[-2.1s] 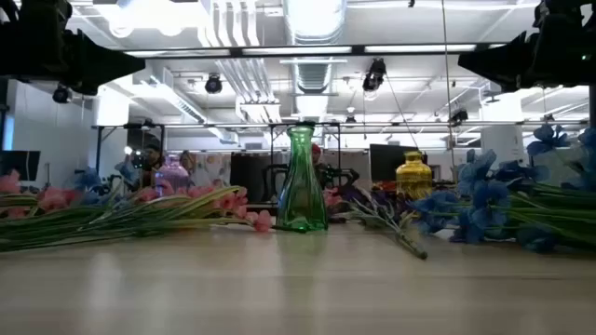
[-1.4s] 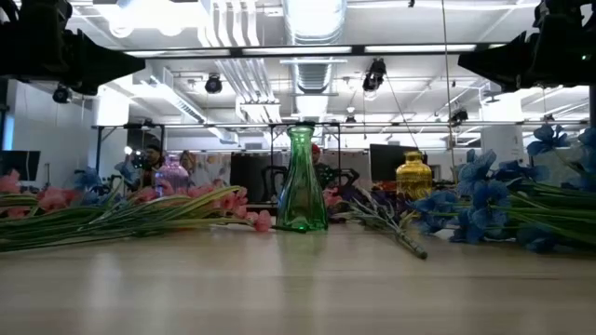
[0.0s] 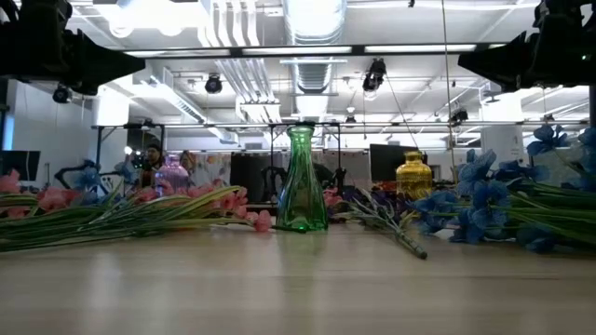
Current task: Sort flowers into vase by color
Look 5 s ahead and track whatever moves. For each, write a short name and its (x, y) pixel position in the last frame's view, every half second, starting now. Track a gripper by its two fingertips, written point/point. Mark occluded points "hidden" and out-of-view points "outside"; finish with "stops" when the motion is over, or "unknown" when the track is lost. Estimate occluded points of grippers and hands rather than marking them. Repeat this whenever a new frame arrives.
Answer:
robot's left gripper: (144, 63)/(144, 63) (144, 63)/(144, 63) (143, 57)/(143, 57) (136, 24)/(136, 24) (159, 12)/(159, 12) (182, 17)/(182, 17) (197, 38)/(197, 38) (191, 43)/(191, 43) (196, 30)/(196, 30) (192, 34)/(192, 34) (193, 27)/(193, 27)
robot's right gripper: (447, 85)/(447, 86) (447, 85)/(447, 86) (447, 85)/(447, 86) (447, 85)/(447, 86) (462, 35)/(459, 41) (443, 71)/(442, 77) (477, 92)/(478, 96) outside outside outside outside

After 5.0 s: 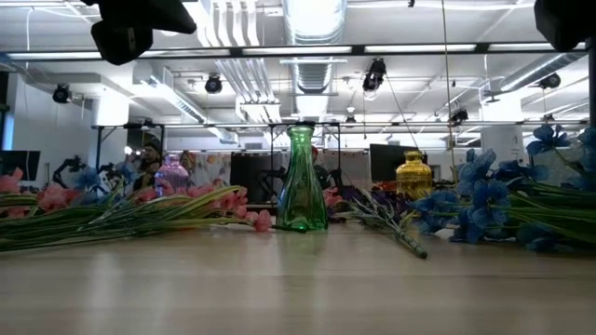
blue flower bunch: (508, 210) (508, 210) (508, 210) (506, 210) (503, 210) (496, 210) (484, 189) (475, 150) (461, 158) (447, 207) (447, 207)
blue flower bunch: (533, 194) (533, 194) (533, 194) (531, 195) (527, 195) (520, 195) (517, 167) (516, 123) (519, 135) (524, 191) (524, 191)
robot's left gripper: (193, 27)/(193, 27) outside (157, 7)/(157, 7) (190, 11)/(190, 11) stops
robot's right gripper: outside outside outside outside outside (575, 236)/(576, 233) (574, 210)/(574, 210) (589, 106)/(588, 107) (560, 135)/(554, 147) outside outside

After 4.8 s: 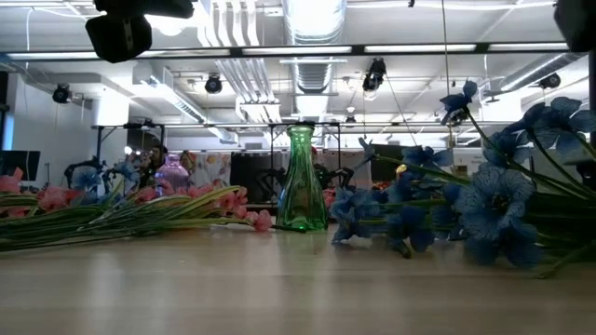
blue flower bunch: (447, 207) (447, 207) (447, 205) (436, 37) hidden (383, 14) (370, 23) (372, 31) (380, 34) (381, 35) (365, 35)
robot's left gripper: (190, 13)/(190, 13) (190, 13)/(190, 13) (190, 13)/(190, 13) (190, 13)/(190, 13) outside outside outside outside outside outside outside
robot's right gripper: outside outside outside outside outside (381, 10)/(381, 11) (348, 17)/(348, 17) (356, 33)/(356, 33) (368, 49)/(368, 49) stops

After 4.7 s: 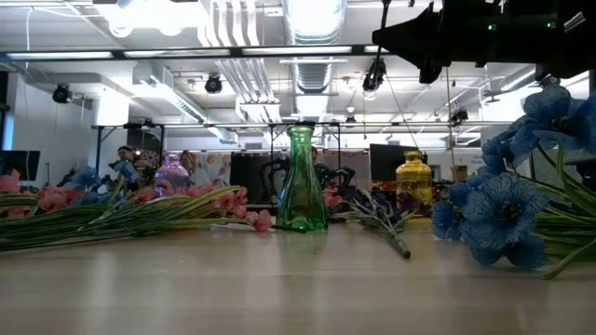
blue flower bunch: (381, 35) (355, 35) (329, 35) (313, 37) (312, 40) (312, 41) (310, 40) (308, 35) (312, 39) (307, 42) (306, 42)
robot's left gripper: outside outside outside (210, 7)/(210, 7) (217, 25)/(217, 25) (217, 25)/(217, 25) (218, 20)/(218, 20) outside (207, 29)/(207, 29) (187, 45)/(187, 45) (191, 56)/(191, 56)
robot's right gripper: (368, 50)/(368, 51) (367, 38)/(367, 39) (311, 31)/(311, 32) (300, 73)/(300, 73) (300, 75)/(300, 75) (300, 76)/(300, 76) (298, 63)/(298, 64) (296, 66)/(296, 66) (300, 76)/(300, 76) (296, 84)/(296, 85) (296, 100)/(296, 100)

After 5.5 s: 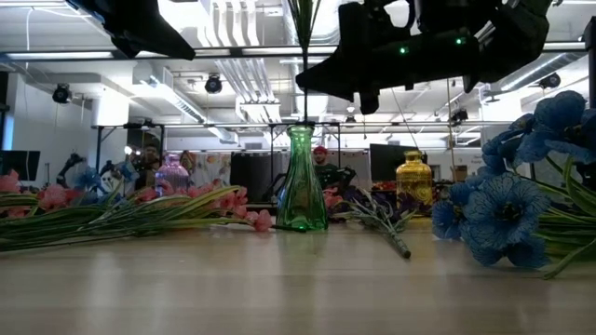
blue flower bunch: (304, 43) (298, 48) (298, 48) (293, 54) (285, 64) (277, 74) stops
robot's left gripper: (193, 56)/(193, 56) (194, 56)/(194, 56) (193, 45)/(193, 45) (191, 27)/(191, 27) (191, 51)/(191, 51) (186, 56)/(186, 56) (112, 91)/(112, 91) (70, 108)/(71, 108) (31, 162)/(45, 155) (18, 196)/(36, 196) outside
robot's right gripper: (295, 93)/(295, 93) (290, 106)/(290, 106) (290, 107)/(290, 107) (290, 107)/(290, 108) (288, 106)/(290, 108) (297, 117)/(304, 123) (327, 111)/(334, 121) (333, 102)/(339, 114) stops

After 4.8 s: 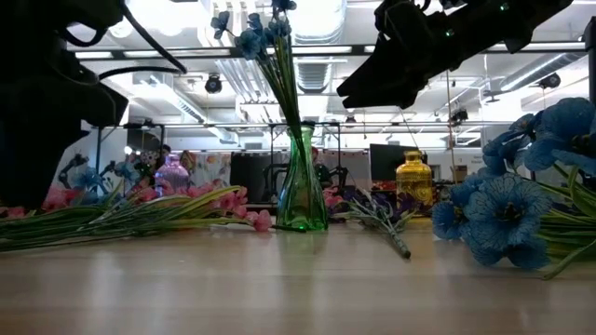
pink flower bunch: (35, 201) (35, 201) (35, 201) (37, 201) (39, 201) (43, 198) (42, 180) (79, 141) (97, 101) (183, 49) (247, 17)
robot's left gripper: (10, 206)/(28, 208) outside outside outside outside outside outside (3, 50)/(3, 50) (14, 7)/(14, 7) outside outside

